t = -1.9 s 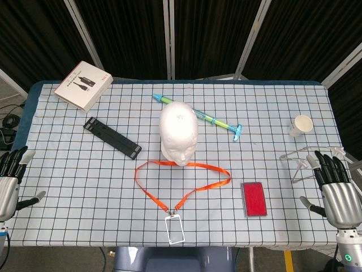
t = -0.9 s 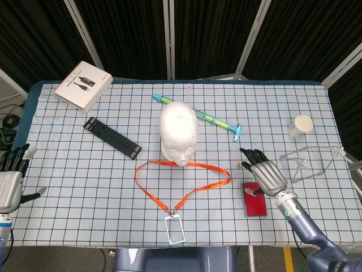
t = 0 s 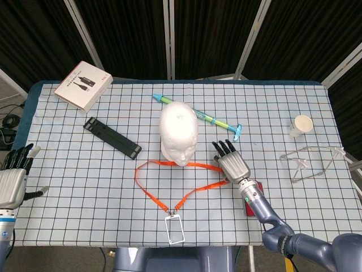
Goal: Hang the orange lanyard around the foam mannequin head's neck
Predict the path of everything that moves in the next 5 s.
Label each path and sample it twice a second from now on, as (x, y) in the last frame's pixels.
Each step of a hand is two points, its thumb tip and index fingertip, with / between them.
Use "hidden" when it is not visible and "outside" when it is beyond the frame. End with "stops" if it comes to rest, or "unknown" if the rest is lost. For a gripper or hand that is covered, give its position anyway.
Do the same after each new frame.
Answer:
orange lanyard with badge holder: (181, 194) (181, 194) (181, 194) (181, 194) (181, 194) (181, 194) (181, 194) (181, 195) (181, 196) (180, 198) (176, 184)
left robot hand: (48, 187)/(40, 147) (49, 188)/(41, 147) (49, 188)/(41, 147) (69, 179)/(65, 144) (114, 161)/(118, 146) (145, 163)/(148, 155) (149, 164)/(151, 158) (149, 164)/(151, 161) (148, 166)/(150, 163) (139, 170)/(141, 168) (133, 156)/(135, 153)
right robot hand: (225, 179)/(217, 165) (227, 178)/(219, 165) (226, 178)/(219, 169) (224, 175)/(220, 171) (225, 173)/(221, 170) (224, 172)/(221, 168) (226, 170)/(222, 167) (226, 170)/(222, 167) (226, 170)/(223, 168) (226, 175)/(224, 172) (224, 161)/(222, 158)

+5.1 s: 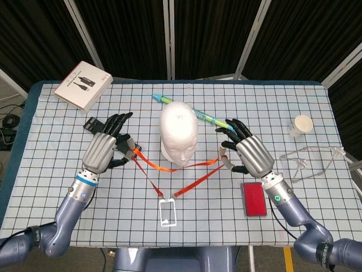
orange lanyard with badge holder: (175, 181) (179, 151) (182, 135) (182, 131) (190, 145) (193, 148) stops
left robot hand: (132, 152)/(134, 149) (131, 132)/(133, 130) (134, 114)/(135, 112) (140, 104)/(142, 101) (143, 109)/(141, 76) (124, 119)/(122, 79) (90, 147)/(89, 108) (64, 170)/(62, 131) (57, 175)/(52, 135) stops
right robot hand: (223, 158)/(221, 155) (230, 132)/(229, 129) (234, 111)/(234, 108) (234, 99)/(233, 96) (233, 103)/(238, 70) (250, 100)/(247, 72) (263, 138)/(249, 117) (239, 183)/(219, 166) (199, 197)/(178, 184) (182, 195)/(165, 183) (179, 196)/(163, 186)

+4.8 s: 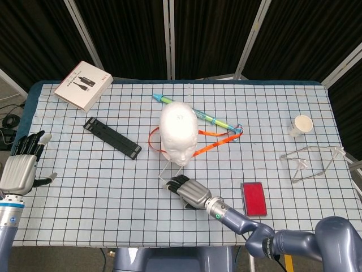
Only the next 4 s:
orange lanyard with badge holder: (193, 148) (193, 148) (193, 148) (193, 151) (192, 157) (194, 163) (195, 165) stops
right robot hand: (180, 197)/(164, 186) (177, 196)/(161, 186) (174, 193)/(159, 183) (172, 195)/(159, 186) (175, 205)/(161, 198) (187, 216)/(170, 209) (199, 218)/(182, 211) (219, 210)/(199, 200) (233, 203)/(209, 191)

